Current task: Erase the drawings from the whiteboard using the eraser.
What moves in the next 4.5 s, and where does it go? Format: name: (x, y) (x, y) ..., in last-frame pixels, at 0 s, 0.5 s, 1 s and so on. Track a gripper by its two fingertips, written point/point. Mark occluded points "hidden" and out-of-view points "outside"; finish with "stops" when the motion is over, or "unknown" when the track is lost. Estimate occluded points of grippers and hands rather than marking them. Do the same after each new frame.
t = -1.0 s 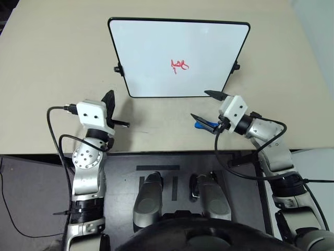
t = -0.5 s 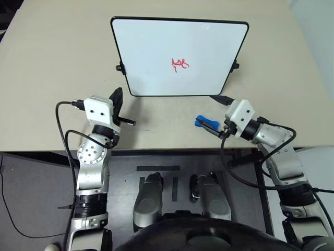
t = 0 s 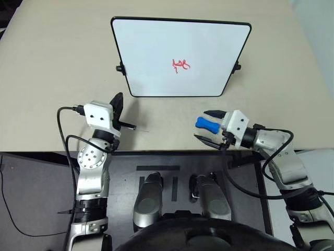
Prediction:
blue bone-shaped eraser: (207, 125) (207, 125) (207, 125) (197, 108) (183, 87) (178, 73) (180, 48) (178, 75) (187, 52) (190, 73)
left gripper: (121, 93)/(122, 95) (125, 93)/(126, 95) (131, 92)/(133, 94) (132, 90)/(133, 92) (134, 89)/(135, 91) (133, 87)/(134, 89) (133, 87)/(134, 89) (135, 85)/(136, 87) stops
right gripper: (204, 112)/(194, 135) (203, 122)/(195, 144) (204, 123)/(198, 140) (193, 108)/(190, 117) (180, 89)/(179, 93) (175, 76)/(174, 79) (176, 51)/(175, 55) (175, 77)/(174, 81) (183, 55)/(182, 59) (187, 75)/(186, 79)

